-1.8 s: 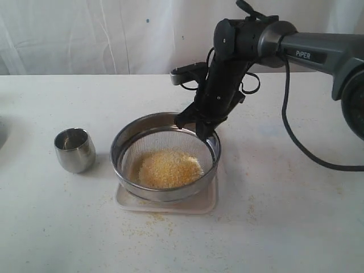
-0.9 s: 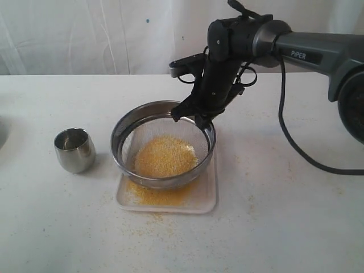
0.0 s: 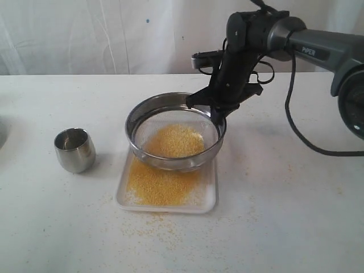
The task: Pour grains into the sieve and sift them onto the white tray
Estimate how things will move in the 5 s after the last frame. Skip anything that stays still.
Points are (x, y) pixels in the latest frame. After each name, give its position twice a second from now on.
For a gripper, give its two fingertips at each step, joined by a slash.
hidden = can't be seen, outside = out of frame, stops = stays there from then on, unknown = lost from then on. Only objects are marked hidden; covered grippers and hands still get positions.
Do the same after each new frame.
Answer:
round metal sieve: (176, 131) (167, 142) (171, 147) (169, 144) (168, 141) (167, 137) (168, 133) (168, 129) (179, 132) (167, 148) (172, 151)
yellow and white grains: (167, 164) (166, 170) (168, 171) (168, 171) (167, 172) (167, 171) (167, 169) (166, 168) (169, 169) (167, 172) (167, 172)
robot's right gripper: (211, 124)/(213, 124) (205, 130)/(207, 130) (209, 134)/(211, 134) (205, 130)/(207, 130) (208, 129)/(210, 129) (202, 138)/(204, 137) (204, 134)/(206, 134) (204, 124)/(206, 124) (219, 120)/(221, 119) (205, 135)/(207, 134) (213, 140)/(215, 140)

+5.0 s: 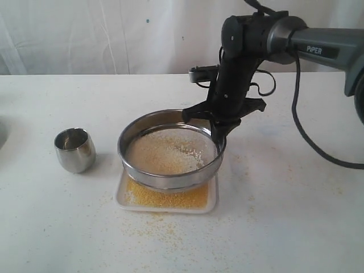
round metal sieve: (172, 151) (167, 142) (168, 143) (170, 141) (172, 144) (176, 154) (174, 155) (173, 156) (172, 153) (171, 153) (172, 159)
robot's right gripper: (213, 140)/(215, 140) (204, 136)/(206, 136) (203, 123)/(205, 123) (207, 124)/(209, 123) (212, 130)/(213, 130) (214, 130)/(216, 130) (211, 144)/(213, 143) (210, 142)/(212, 142) (208, 137)/(210, 136) (209, 140)/(210, 139) (199, 145)/(218, 139)

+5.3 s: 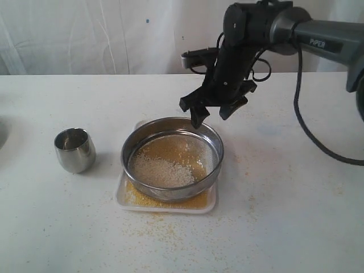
robot's right gripper: (195, 127)/(221, 119) (217, 97)/(229, 94) (253, 114)/(254, 114) (298, 146)/(298, 146) (326, 124)/(326, 124) (344, 133)/(344, 133) outside outside stops

